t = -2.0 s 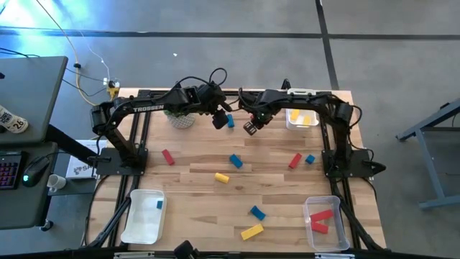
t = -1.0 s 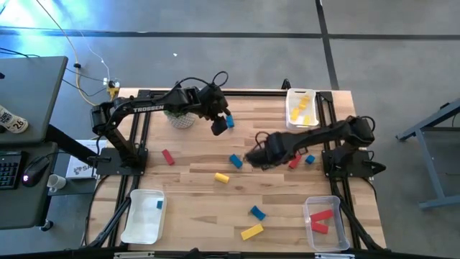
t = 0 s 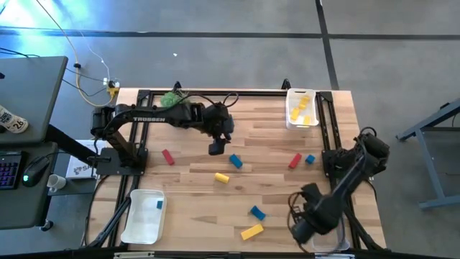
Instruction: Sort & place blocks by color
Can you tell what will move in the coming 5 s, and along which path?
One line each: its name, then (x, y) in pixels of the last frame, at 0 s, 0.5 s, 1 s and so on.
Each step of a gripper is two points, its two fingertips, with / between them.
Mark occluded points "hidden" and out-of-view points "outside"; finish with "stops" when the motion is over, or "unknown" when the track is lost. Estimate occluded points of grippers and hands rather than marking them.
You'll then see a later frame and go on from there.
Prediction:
wide blue block: (236, 160) (236, 160) (236, 160) (236, 160) (236, 160) hidden hidden (222, 141) hidden hidden hidden
robot's left gripper: (230, 131)/(230, 142) (234, 142)/(229, 152) (237, 155)/(231, 163) (237, 156)/(231, 164) (237, 159)/(233, 164) (233, 156)/(231, 160) (230, 143)/(229, 148) (205, 141)/(205, 146) (180, 152)/(181, 157) (165, 170)/(167, 175) (152, 187)/(155, 192)
robot's right gripper: (316, 207)/(320, 206) (325, 224)/(329, 223) (334, 235)/(339, 233) (329, 235)/(340, 231) (321, 227)/(332, 223) (311, 212)/(322, 208) (296, 184)/(306, 180) (289, 157)/(296, 149) (290, 146)/(294, 136) (291, 145)/(290, 134) (298, 154)/(295, 144)

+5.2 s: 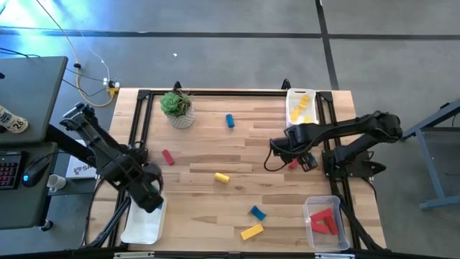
robot's left gripper: (146, 192)/(149, 196) (135, 205)/(139, 209) (134, 212)/(138, 217) (139, 211)/(144, 215) (139, 209)/(147, 215) (141, 206)/(148, 213) (157, 183)/(164, 189) (168, 156)/(174, 163) (182, 140)/(186, 150) (200, 139)/(200, 150) (209, 144)/(207, 154)
robot's right gripper: (301, 155)/(296, 147) (298, 163)/(292, 155) (295, 164)/(290, 156) (296, 166)/(290, 158) (299, 165)/(293, 158) (297, 166)/(292, 159) (297, 165)/(296, 162) (287, 159)/(287, 156) (279, 153)/(281, 150) (282, 164)/(285, 162) (293, 185)/(296, 184)

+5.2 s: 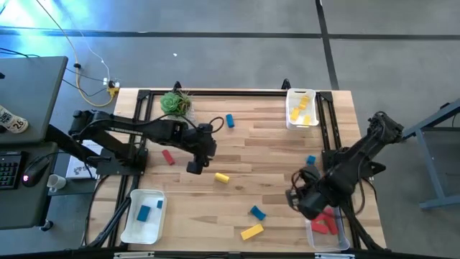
yellow cylinder block: (222, 178) (222, 178) (222, 178) (222, 178) (222, 178) (223, 178) (228, 173) (237, 168) (249, 165) (255, 161) (258, 159)
robot's left gripper: (215, 149)/(212, 159) (220, 155)/(217, 164) (224, 163)/(219, 172) (222, 172)/(217, 180) (222, 174)/(217, 181) (222, 175)/(219, 181) (222, 172)/(220, 176) (235, 166)/(233, 170) (246, 162)/(244, 167) (256, 159)/(254, 164) (259, 157)/(258, 163)
robot's right gripper: (301, 196)/(304, 195) (316, 219)/(320, 218) (324, 228)/(329, 227) (320, 228)/(331, 225) (314, 225)/(325, 222) (313, 227)/(325, 224) (301, 220)/(313, 217) (281, 201)/(291, 196) (276, 181)/(283, 172) (268, 170)/(271, 158) (263, 165)/(267, 153)

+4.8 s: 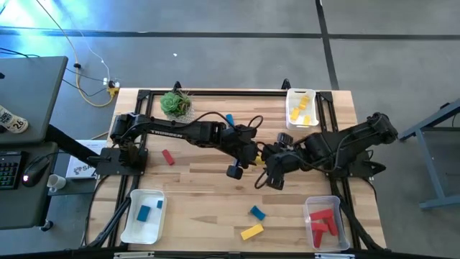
yellow cylinder block: (258, 160) (259, 157) (260, 154) (261, 152) hidden hidden hidden hidden (303, 112) stops
robot's left gripper: (258, 158)/(256, 163) (262, 156)/(261, 162) (266, 155)/(264, 161) (266, 147)/(264, 156) (255, 133)/(254, 144) (249, 118)/(250, 128) (245, 110)/(246, 120) (238, 112)/(241, 121) (232, 107)/(239, 112) (230, 111)/(238, 114) (227, 113)/(236, 113)
robot's right gripper: (264, 168)/(267, 156) (264, 164)/(267, 153) (266, 161)/(268, 156) (267, 159)/(269, 154) (284, 147)/(288, 143) (295, 125)/(299, 123) (299, 115)/(304, 113) (299, 109)/(304, 107) (298, 105)/(307, 100) (297, 105)/(306, 100) (295, 104)/(303, 99)

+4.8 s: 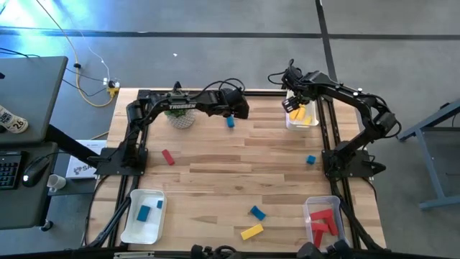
narrow blue block: (230, 121) (230, 121) (230, 121) (230, 121) (230, 121) (229, 121) (234, 122) (244, 121) (249, 121) (249, 127) (246, 132)
robot's left gripper: (228, 111)/(237, 112) (227, 119)/(236, 119) (226, 120)/(234, 120) (227, 124)/(236, 124) (226, 123)/(234, 122) (226, 123)/(232, 122) (229, 124)/(233, 124) (243, 121)/(246, 122) (250, 121)/(251, 124) (249, 129)/(249, 132) (250, 131)/(250, 135)
robot's right gripper: (296, 104)/(304, 99) (293, 103)/(301, 97) (291, 103)/(298, 97) (291, 104)/(298, 97) (291, 104)/(298, 97) (291, 104)/(297, 97) (291, 105)/(296, 99) (275, 114)/(280, 111) (262, 122)/(267, 119) (255, 123)/(258, 119) (254, 128)/(256, 123)

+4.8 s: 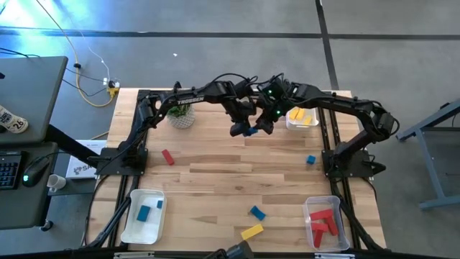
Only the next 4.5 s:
narrow blue block: (250, 132) (240, 132) (227, 126) (208, 139) (186, 168) hidden hidden (152, 211) (156, 220) (157, 222)
robot's left gripper: (250, 131)/(249, 134) (241, 134)/(241, 137) (230, 124)/(229, 128) (207, 135)/(208, 140) (186, 167)/(187, 172) (159, 190)/(160, 194) (146, 203)/(147, 208) (141, 203)/(145, 210) (143, 202)/(148, 209) (152, 198)/(158, 202)
robot's right gripper: (254, 128)/(256, 123) (255, 128)/(256, 122) (255, 128)/(257, 122) (255, 128)/(257, 122) (255, 128)/(257, 123) (251, 145)/(253, 140) (251, 168)/(251, 161) (250, 185)/(249, 177) (256, 203)/(251, 194) (255, 224)/(250, 215)

